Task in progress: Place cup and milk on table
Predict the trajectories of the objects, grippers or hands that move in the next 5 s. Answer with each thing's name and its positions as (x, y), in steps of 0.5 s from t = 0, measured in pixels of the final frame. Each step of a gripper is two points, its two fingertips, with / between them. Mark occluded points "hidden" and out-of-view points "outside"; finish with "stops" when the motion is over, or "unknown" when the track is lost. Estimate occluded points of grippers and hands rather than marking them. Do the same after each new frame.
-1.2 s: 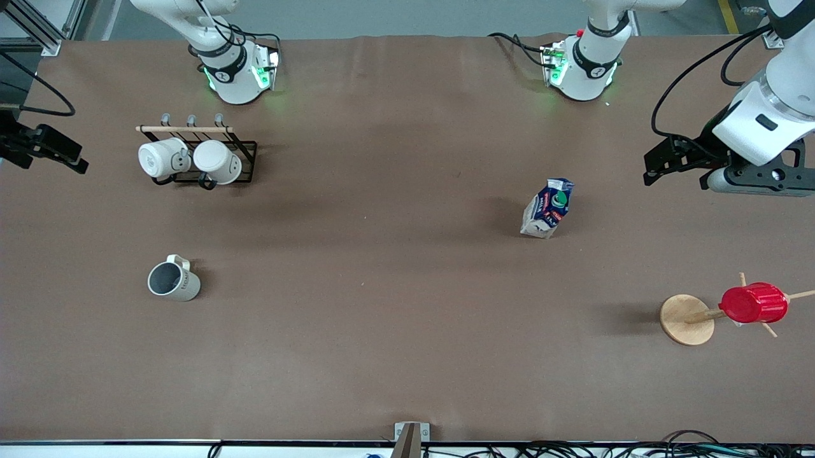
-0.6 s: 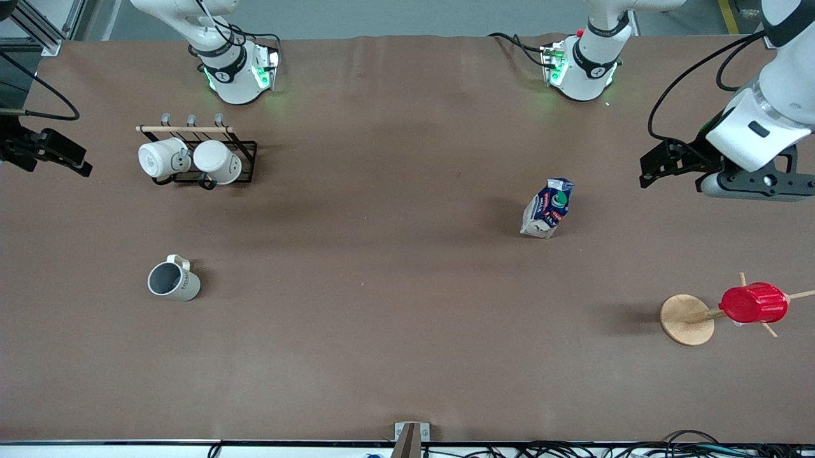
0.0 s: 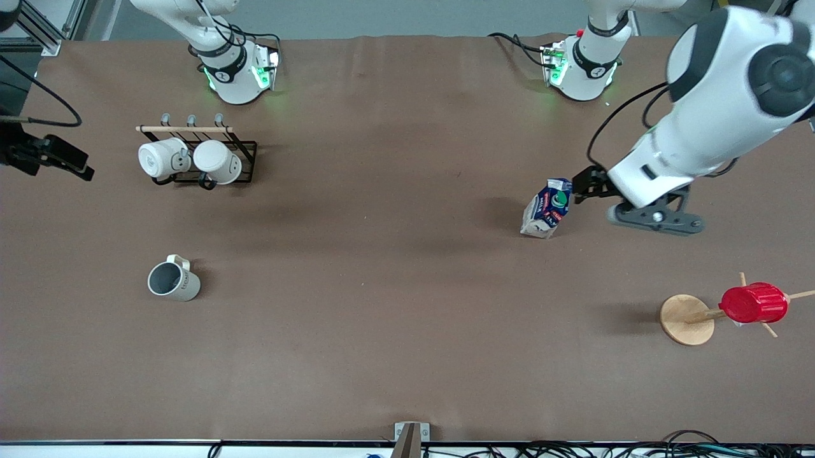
grey mug: (173, 279) (173, 279) (173, 279) (173, 279) (172, 280) (223, 271) (312, 253) (374, 240) (396, 234) stops
blue and white milk carton: (546, 209) (546, 209) (546, 209) (546, 209) (546, 221) (543, 238) (536, 248) (510, 249) (456, 236) (445, 234) (444, 233)
robot's left gripper: (578, 200)/(625, 208) (536, 214)/(578, 220) (532, 212)/(571, 218) (533, 204)/(569, 210) (543, 213)/(561, 216) (553, 220)/(571, 223) (568, 235)/(575, 235) (515, 229)/(520, 230) (457, 221)/(462, 221) (451, 216)/(455, 217) (449, 218)/(455, 219)
robot's right gripper: (39, 171)/(90, 176) (100, 237)/(143, 239) (117, 274)/(155, 272) (134, 281)/(165, 280) (151, 283)/(161, 282) (170, 284)/(171, 284) (297, 259)/(299, 259) (370, 236)/(372, 236) (383, 229)/(385, 229) (379, 229)/(394, 231) (346, 237)/(380, 243)

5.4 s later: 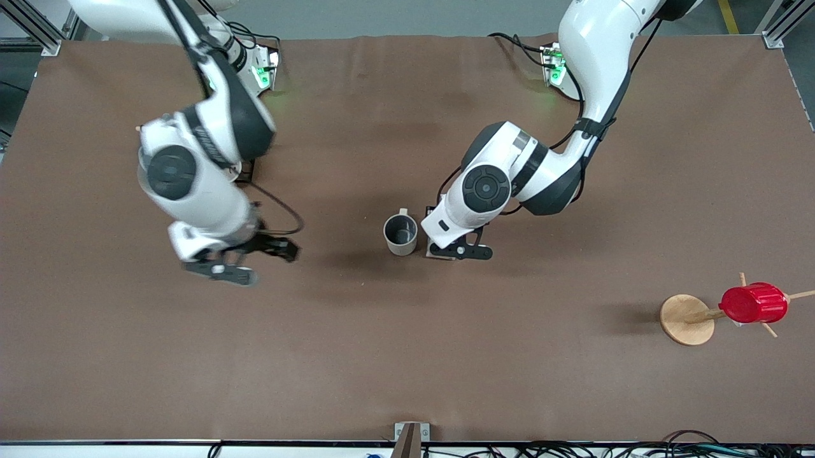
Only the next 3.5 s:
robot's left gripper: (443, 220)/(457, 222) (437, 223)/(475, 226) (518, 229)/(561, 230) (589, 212)/(636, 215) (614, 212)/(662, 214) (632, 198)/(683, 202) (653, 175)/(706, 177) (650, 184)/(703, 188)
robot's right gripper: (249, 248)/(289, 258) (90, 234)/(138, 243) (9, 202)/(61, 203) (14, 199)/(67, 198) stops

